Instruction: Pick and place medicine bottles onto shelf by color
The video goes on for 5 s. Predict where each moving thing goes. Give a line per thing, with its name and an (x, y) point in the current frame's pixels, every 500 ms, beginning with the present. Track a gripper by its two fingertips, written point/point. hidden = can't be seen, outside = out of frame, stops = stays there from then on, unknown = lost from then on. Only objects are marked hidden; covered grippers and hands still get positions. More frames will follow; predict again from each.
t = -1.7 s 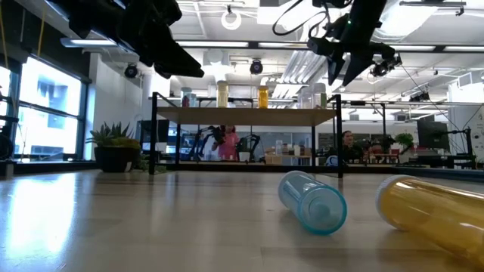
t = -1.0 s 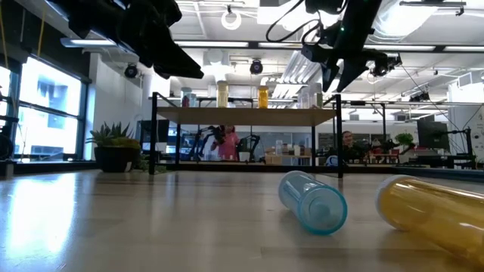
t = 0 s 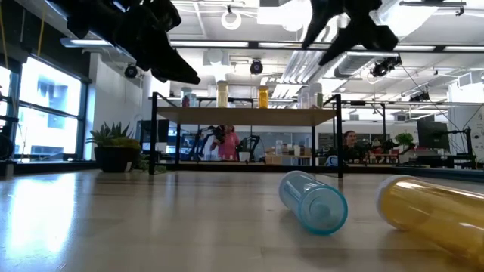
amber medicine bottle: (440, 217) (440, 217) (440, 217) (440, 217) (440, 217) (440, 217) (441, 217) (441, 213) (411, 182) (322, 96) (286, 51)
robot's left gripper: (199, 81)/(196, 76) (193, 90)/(190, 84) (182, 99)/(177, 94) (174, 110)/(174, 106) (184, 101)/(186, 95) (184, 101)/(186, 95) (184, 101)/(186, 95) (184, 101)/(186, 95) (183, 101)/(185, 94) (183, 101)/(185, 94) (189, 94)/(190, 85)
robot's right gripper: (306, 54)/(321, 67) outside/(276, 11) outside/(276, 14) (291, 20)/(318, 39) (359, 51)/(402, 68) (361, 123)/(413, 137) (386, 202)/(442, 206) (417, 212)/(458, 214) (364, 176)/(393, 180) (290, 90)/(310, 98) (276, 23)/(289, 31)

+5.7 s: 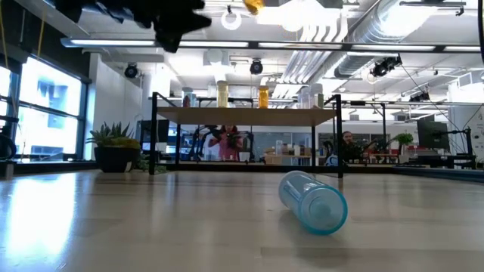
amber medicine bottle: (252, 2) hidden hidden hidden hidden (202, 7) (194, 42) (196, 40) (198, 36) (199, 32) (211, 26)
robot's left gripper: (211, 23)/(205, 8) outside outside outside outside (214, 20)/(211, 13) (203, 59)/(199, 56) (204, 56)/(201, 53) (208, 47)/(205, 43) stops
robot's right gripper: outside outside outside outside outside outside (212, 2)/(218, 17) (189, 1)/(196, 15) (189, 9)/(195, 22) (192, 14)/(195, 21) (192, 15)/(195, 21)

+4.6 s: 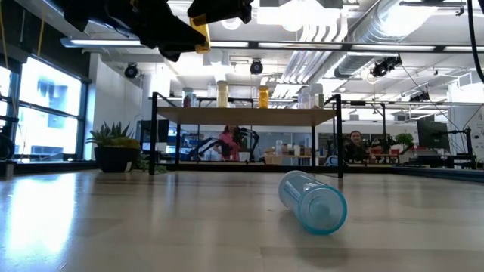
amber medicine bottle: (200, 31) (213, 24) (227, 17) (244, 17) (273, 41) (284, 76) (278, 81) (269, 78) (266, 81) (266, 84) (265, 92)
robot's left gripper: (209, 46)/(206, 42) (211, 48)/(206, 42) (214, 58)/(209, 50) stops
robot's right gripper: (192, 15)/(195, 21) (192, 15)/(196, 21) (204, 25)/(208, 29) outside/(240, 1) (266, 16)/(269, 18) (273, 68)/(276, 69) (267, 66)/(271, 70) (259, 61)/(264, 64) (261, 67)/(266, 70) (262, 68)/(267, 71) (261, 83)/(266, 85)

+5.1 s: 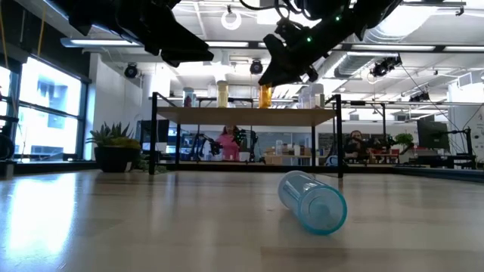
robot's right gripper: (260, 84)/(265, 86) (259, 87)/(264, 89) (260, 88)/(268, 90) (255, 79)/(264, 82) (252, 68)/(261, 71) (253, 39)/(261, 42) (254, 34)/(263, 38) (256, 57)/(266, 61) (255, 77)/(265, 80) (258, 82)/(268, 84) (258, 89)/(268, 90)

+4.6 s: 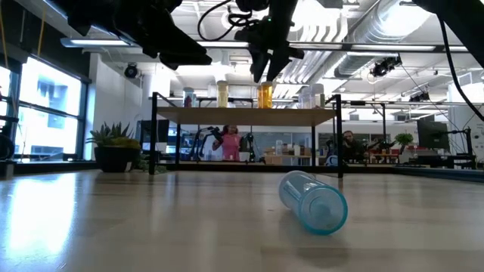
robot's right gripper: (258, 82)/(268, 84) (258, 90)/(268, 91) (260, 91)/(270, 91) (260, 91)/(270, 91) (262, 91)/(268, 91) (262, 90)/(268, 91) (262, 90)/(268, 91) (261, 90)/(269, 91) (259, 83)/(266, 84) (257, 62)/(265, 64) (268, 47)/(274, 50)

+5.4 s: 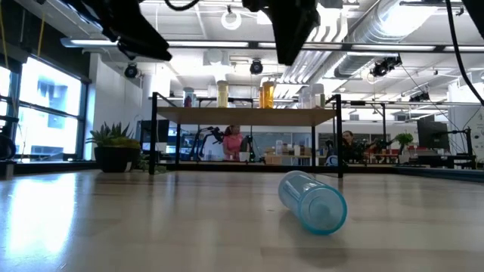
light blue medicine bottle: (312, 202) (312, 202) (312, 202) (312, 202) (312, 202) (305, 197) (286, 185) (247, 146) (177, 66) (119, 2) (112, 1)
robot's left gripper: (172, 58)/(169, 49) (158, 74)/(158, 66) (141, 86)/(138, 77) (135, 76)/(128, 65) (132, 73)/(123, 61) (132, 73)/(123, 60) (132, 73)/(123, 60) (107, 63)/(81, 42) outside outside outside
robot's right gripper: (282, 61)/(288, 63) (276, 63)/(291, 70) (268, 29)/(289, 43) (275, 48)/(316, 70) (290, 135)/(348, 150) (297, 204)/(355, 208) (304, 219)/(332, 219) (235, 146)/(257, 152) outside/(163, 14) outside/(124, 9) outside/(117, 9)

